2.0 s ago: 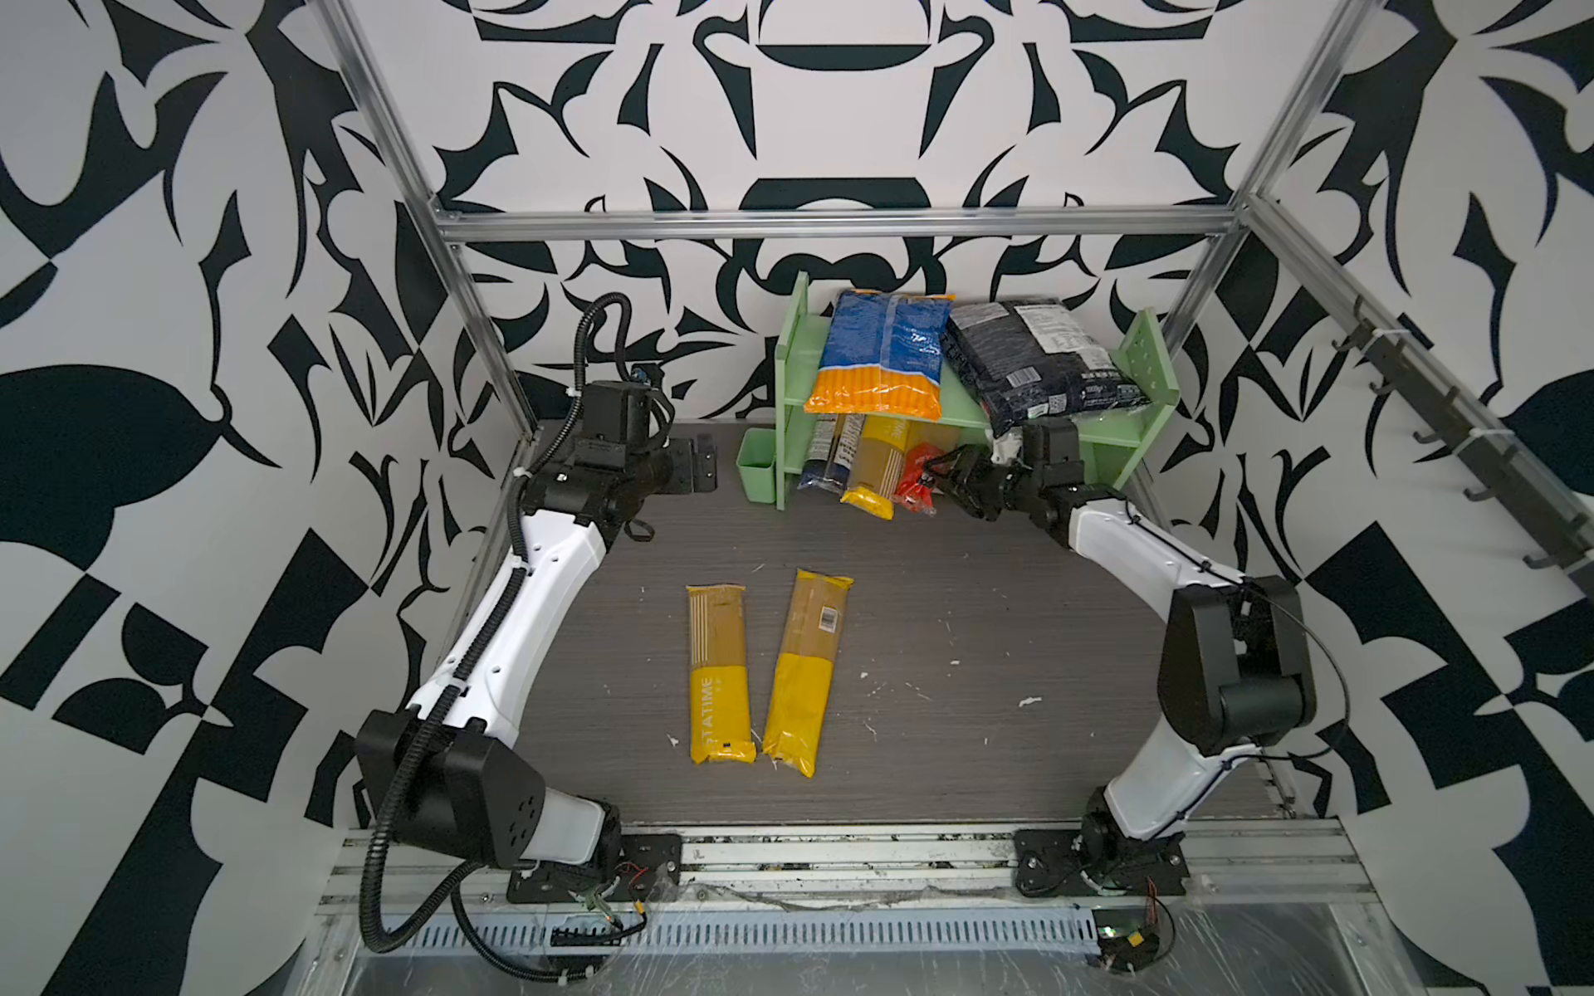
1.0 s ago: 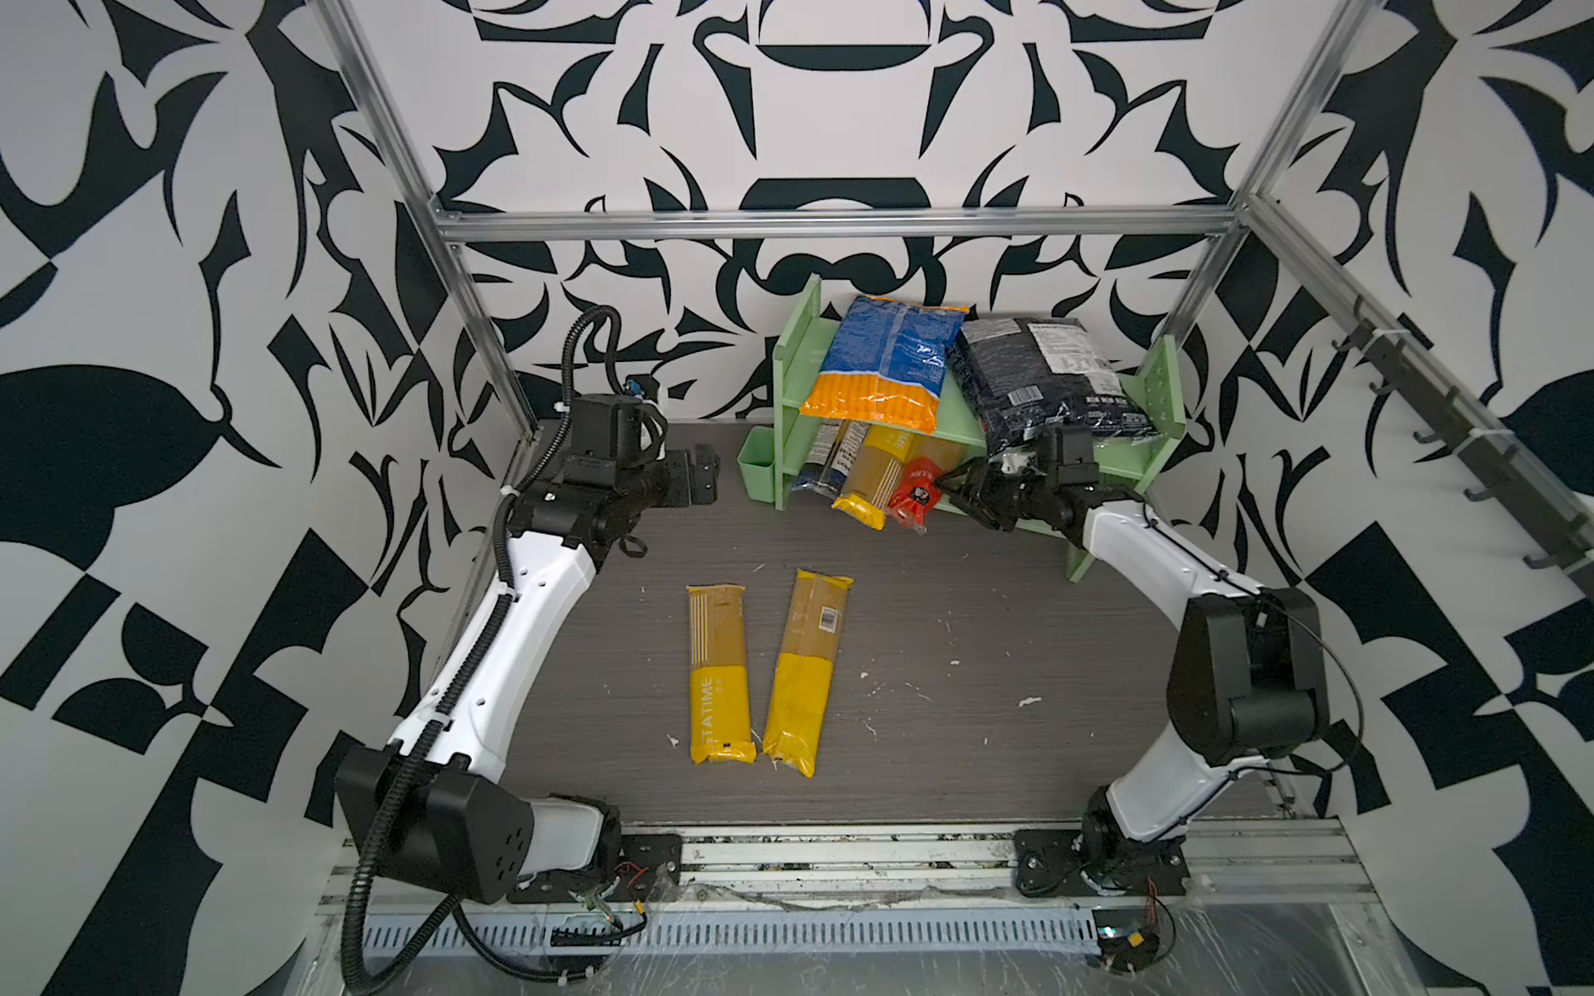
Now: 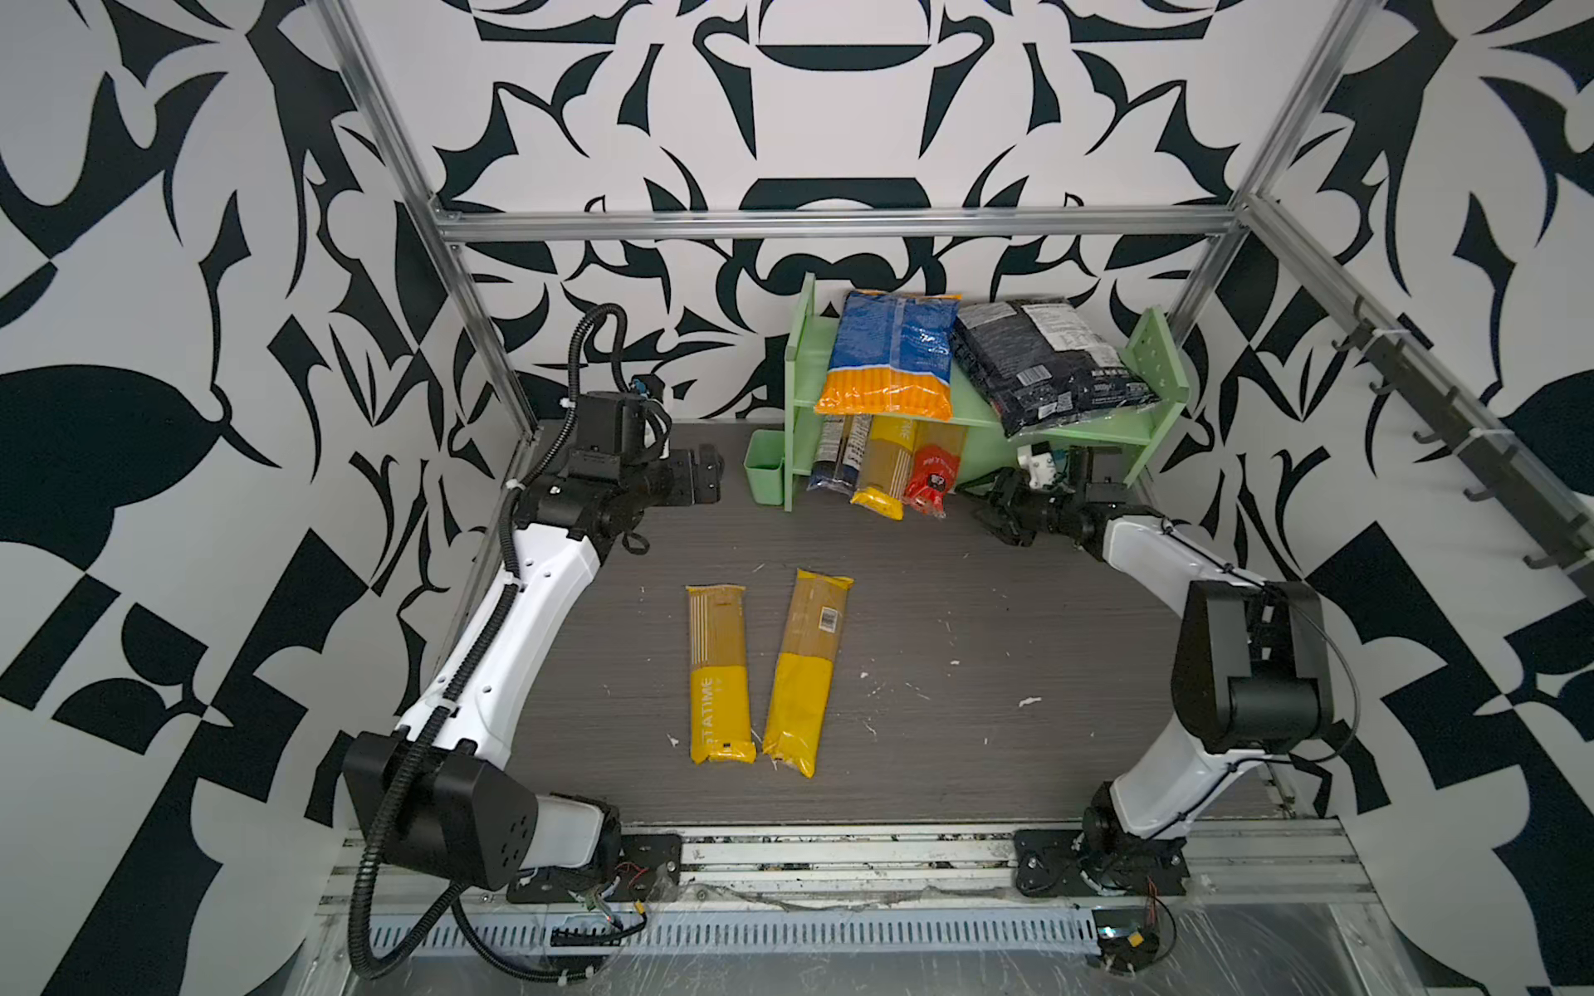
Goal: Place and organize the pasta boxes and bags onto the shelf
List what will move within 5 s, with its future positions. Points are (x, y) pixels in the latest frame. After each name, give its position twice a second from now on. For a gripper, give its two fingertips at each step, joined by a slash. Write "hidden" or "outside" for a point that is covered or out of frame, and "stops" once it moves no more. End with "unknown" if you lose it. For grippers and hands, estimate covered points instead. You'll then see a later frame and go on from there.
yellow spaghetti bag with barcode: (807, 670) (807, 670) (807, 670) (807, 670) (807, 670) (812, 670) (839, 671) (910, 666) (966, 633) (994, 581) (1004, 515)
robot's left gripper: (654, 464)/(721, 464) (642, 481)/(711, 479) (631, 523)/(701, 516) (616, 542)/(688, 534) (611, 550)/(683, 541) (617, 548)/(689, 538) (633, 517)/(702, 507) (654, 489)/(719, 479) (693, 464)/(757, 458) (697, 442)/(761, 439) (693, 436)/(758, 438)
robot's right gripper: (958, 489)/(970, 512) (919, 547)/(956, 577) (826, 680)/(887, 685) (762, 709)/(826, 704) (775, 732)/(841, 721) (795, 735)/(829, 729) (835, 741)/(851, 741) (898, 735)/(913, 739) (955, 701)/(970, 707) (971, 641)/(985, 649) (976, 560)/(988, 568)

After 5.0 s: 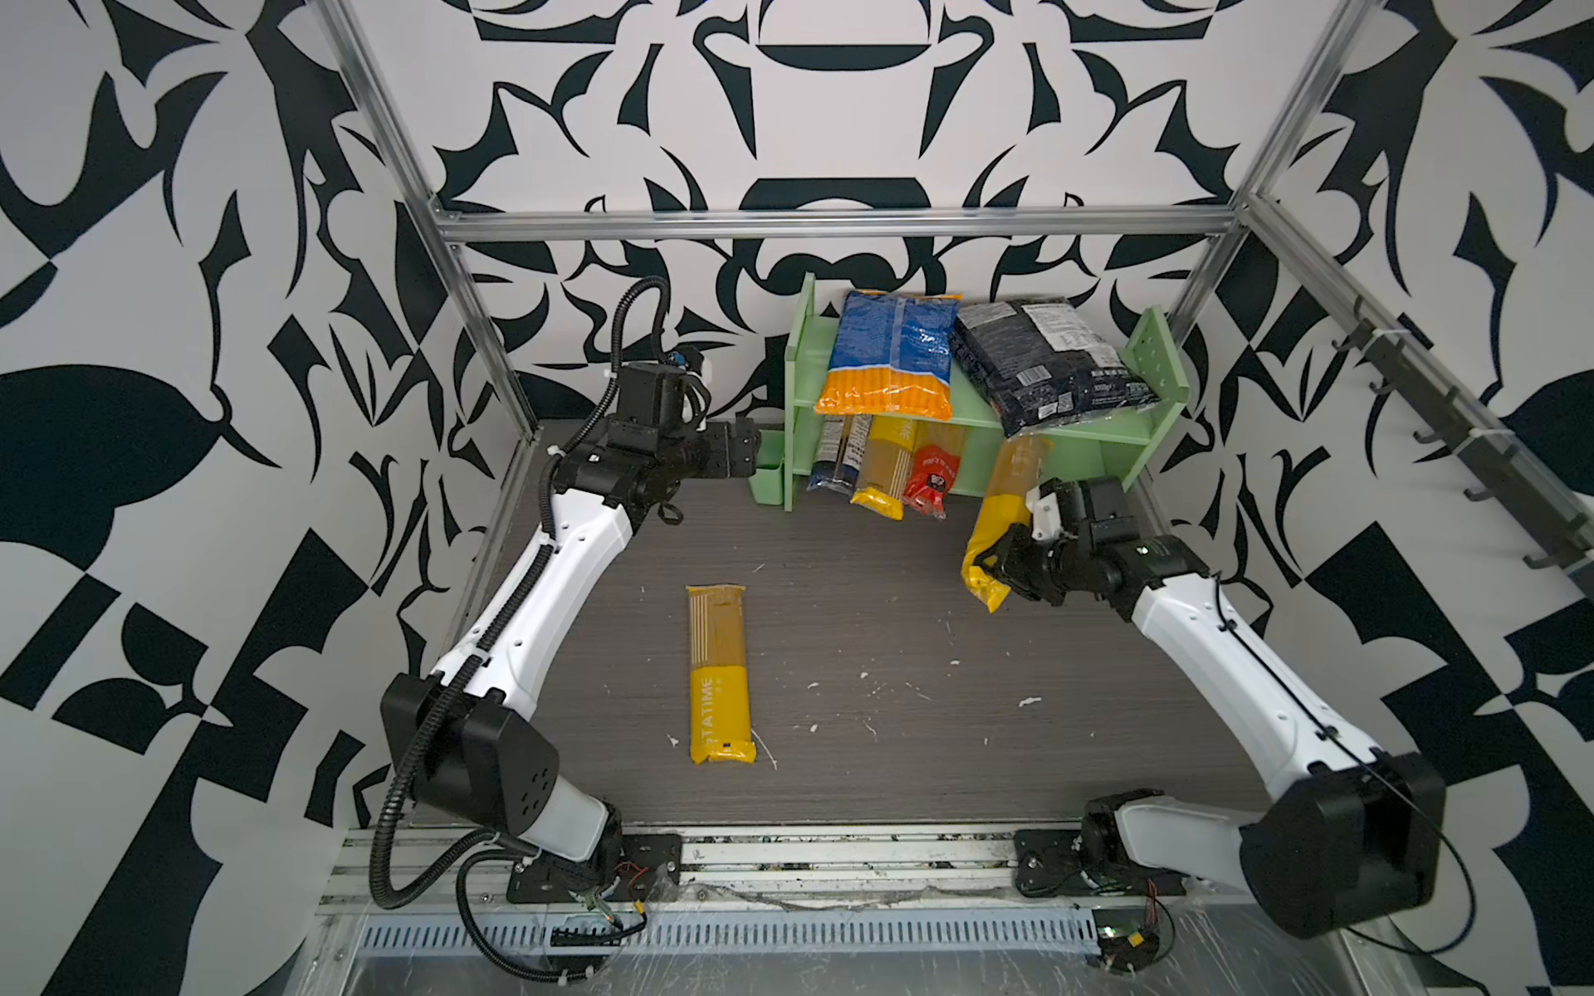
yellow spaghetti bag with barcode: (1004, 515) (1004, 478) (996, 465) (996, 457) (995, 454) (995, 461) stops
robot's left gripper: (693, 436)/(758, 438) (687, 438)/(754, 441) (679, 435)/(745, 437) (672, 434)/(739, 437) (670, 434)/(738, 437) (667, 435)/(735, 436) (667, 444)/(735, 445) (660, 449)/(730, 451) (645, 548)/(713, 536) (684, 670)/(750, 646) (686, 746)/(753, 721)
robot's right gripper: (976, 561)/(988, 569) (978, 510)/(989, 519) (968, 493)/(977, 502) (970, 470)/(977, 480) (970, 459)/(984, 484) (972, 465)/(997, 503) (970, 492)/(992, 532) (978, 512)/(1000, 554) (927, 605)/(969, 637) (907, 577)/(959, 600) (916, 608)/(972, 622)

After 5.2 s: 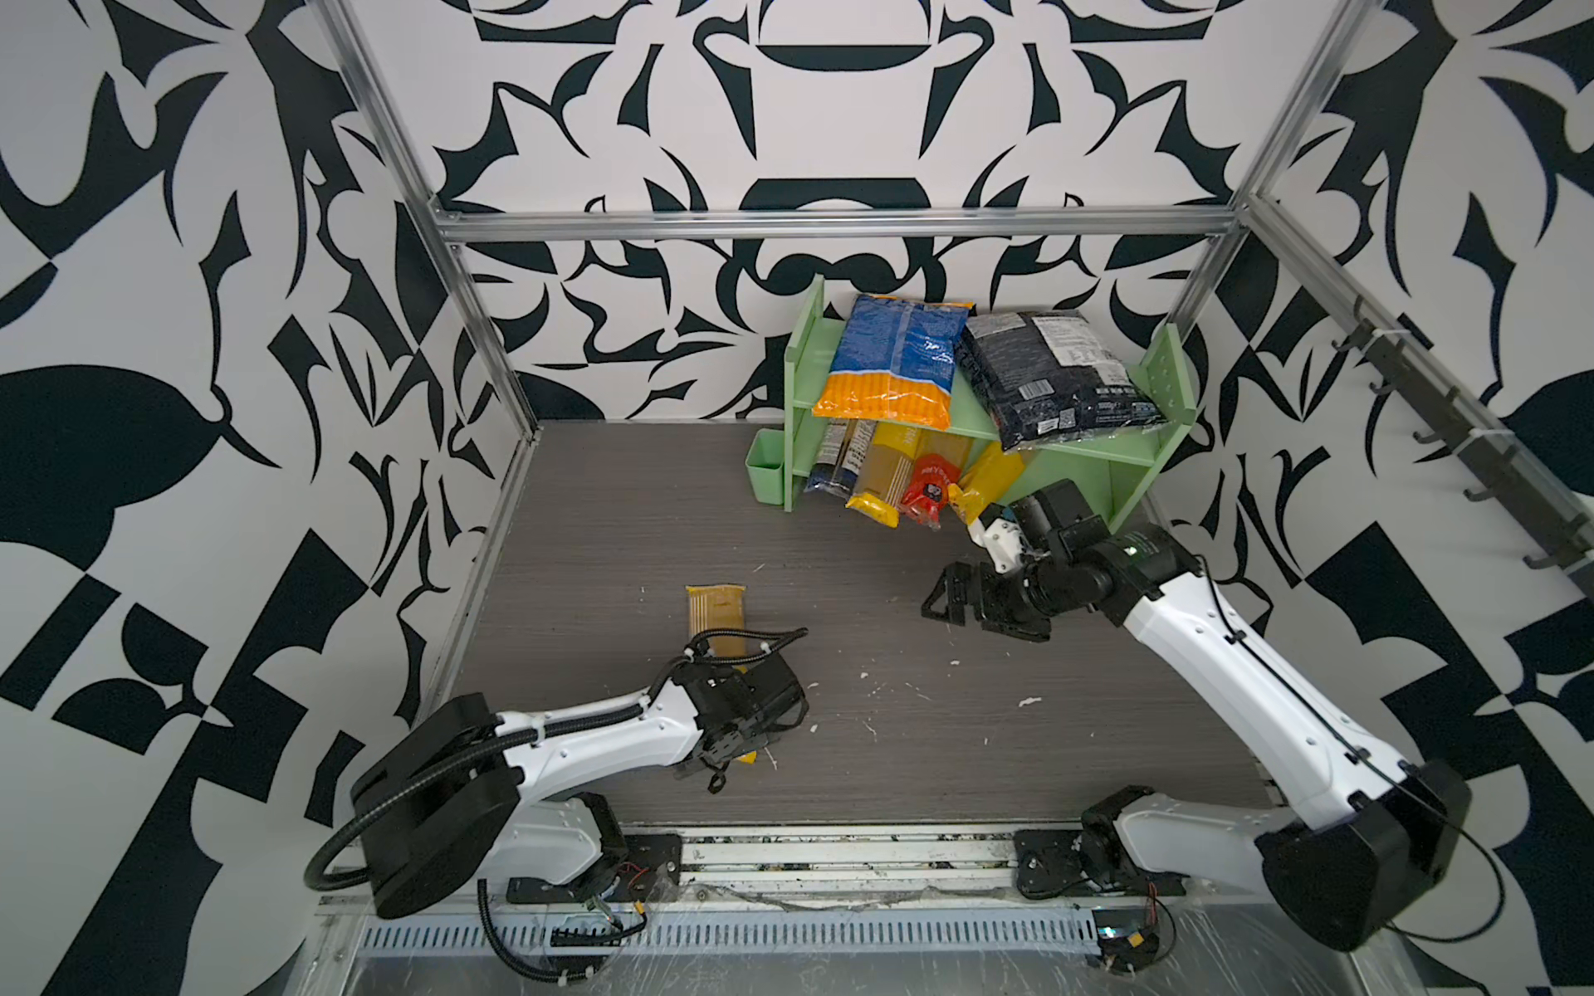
yellow spaghetti bag with lettering: (720, 672) (761, 652) (807, 642) (829, 645) (863, 641) (912, 627) (966, 604) (1002, 555) (1023, 507) (1040, 496) (1049, 489)
robot's left gripper: (692, 746)/(756, 723) (755, 709)/(788, 705) (798, 693)/(831, 693) (798, 700)/(831, 705) (816, 695)/(848, 706) (859, 678)/(891, 693) (909, 652)/(940, 670) (941, 600)/(972, 615) (973, 544)/(1003, 555) (998, 539)/(1027, 546) (1014, 532)/(1041, 534)
robot's right gripper: (924, 611)/(980, 624) (953, 606)/(1007, 624) (977, 608)/(1031, 629) (984, 614)/(1039, 634) (1001, 593)/(1057, 612) (1029, 574)/(1088, 592) (1048, 562)/(1111, 579) (1095, 542)/(1168, 561) (1118, 518)/(1200, 540) (1117, 507)/(1201, 530) (1136, 503)/(1224, 528)

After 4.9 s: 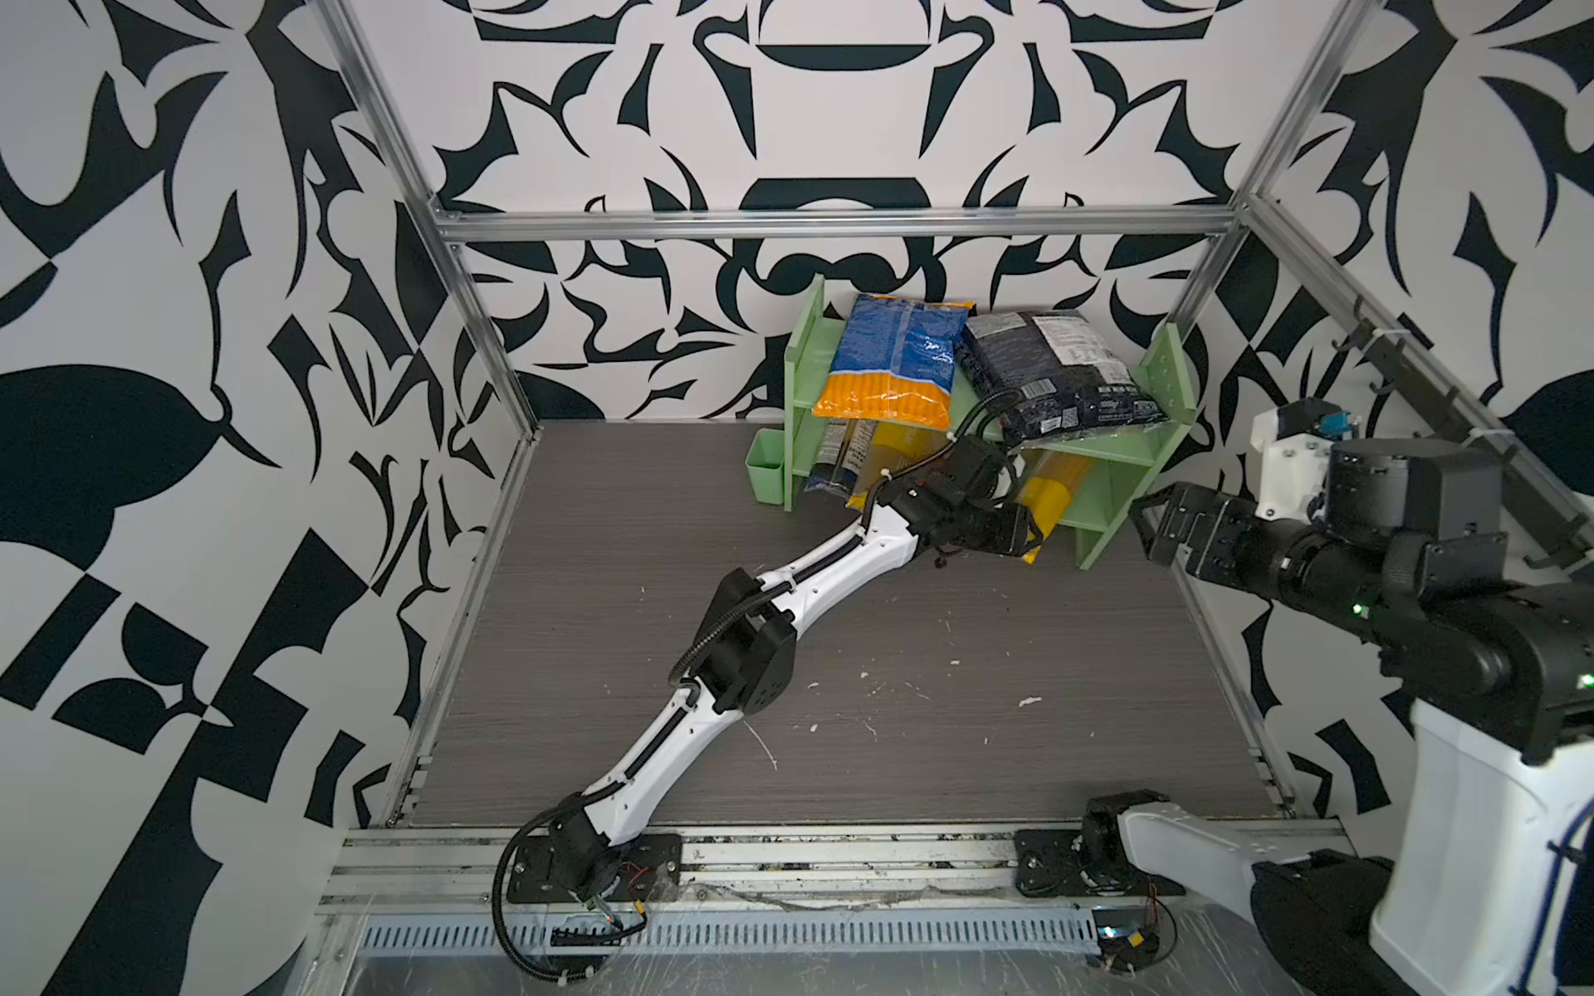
robot's left gripper: (1013, 532)/(1041, 535) (1017, 526)/(1044, 526) (1019, 523)/(1071, 520) (1015, 526)/(1067, 525) (1009, 520)/(1060, 522) (1002, 508)/(1051, 521) (905, 513)/(960, 528) (802, 484)/(859, 488) (776, 463)/(831, 463) (765, 461)/(818, 458) (722, 491)/(783, 488)
robot's right gripper: (1131, 506)/(1218, 530) (1152, 491)/(1242, 517) (1150, 486)/(1241, 511) (1138, 492)/(1227, 517) (1120, 536)/(1180, 555) (1066, 581)/(1113, 602) (1040, 584)/(1078, 603) (1042, 576)/(1076, 591) (1044, 553)/(1078, 566) (1032, 540)/(1097, 566) (1028, 558)/(1098, 586)

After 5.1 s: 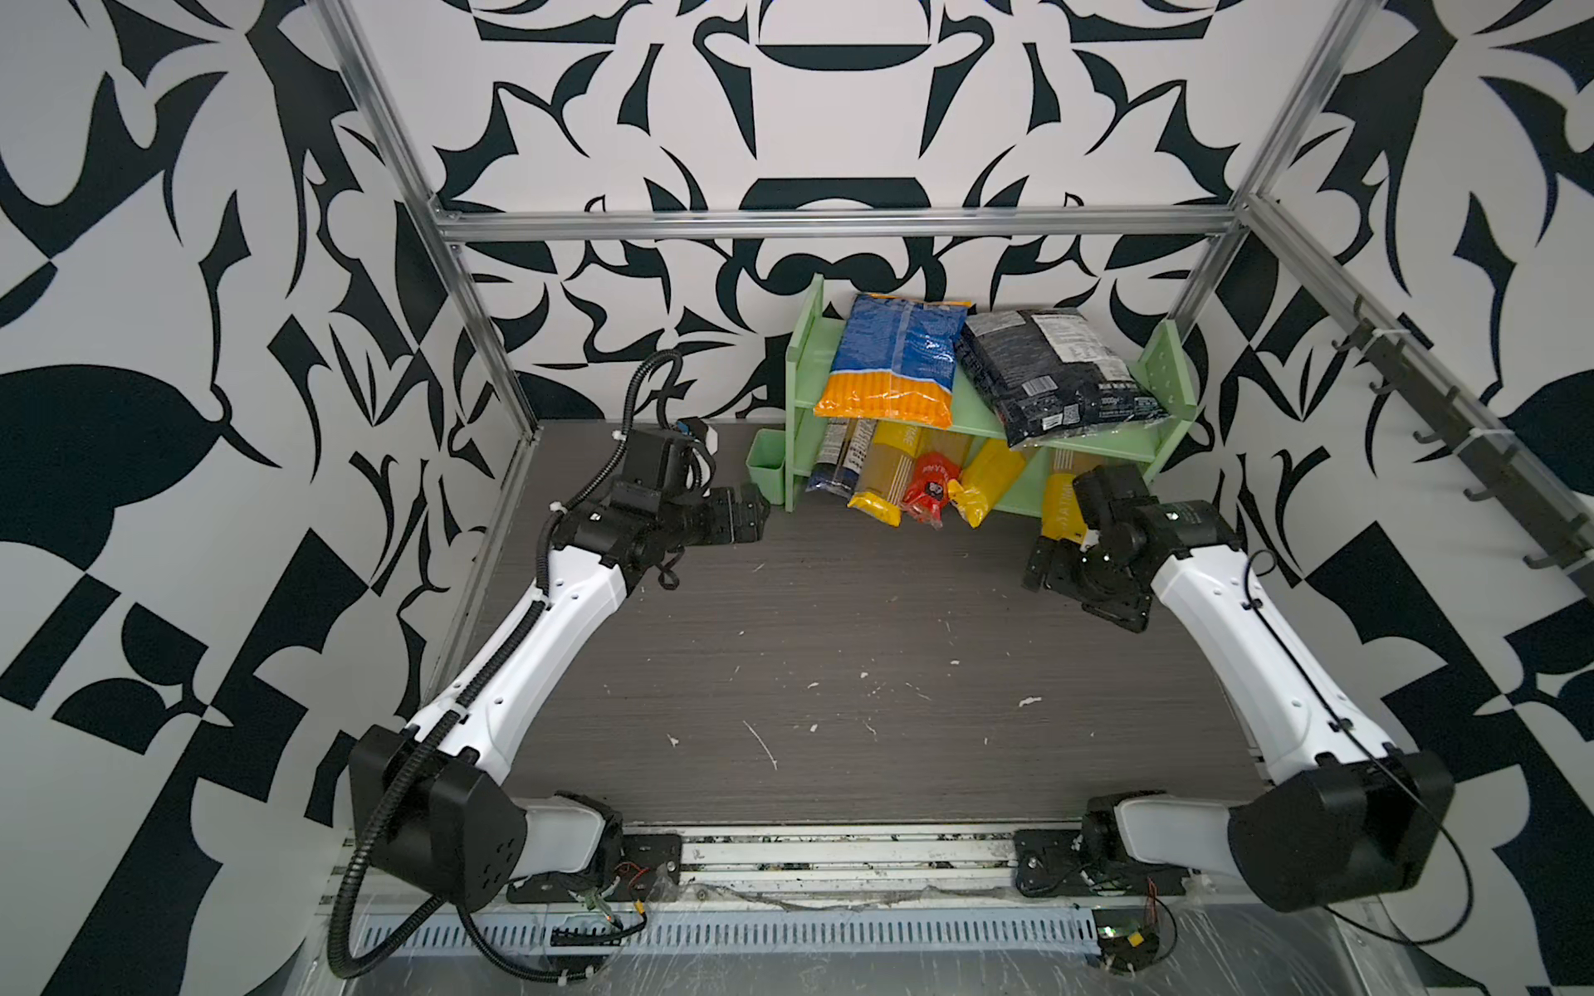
robot's left gripper: (705, 510)/(768, 507) (622, 561)/(688, 545) (585, 579)/(654, 561) (555, 592)/(624, 574) (557, 590)/(622, 573) (557, 574)/(621, 558) stops
robot's right gripper: (1030, 584)/(1101, 612) (1030, 627)/(1101, 655) (1029, 632)/(1099, 653) (1020, 608)/(1087, 614) (1006, 595)/(1069, 596) (999, 582)/(1060, 582) stops

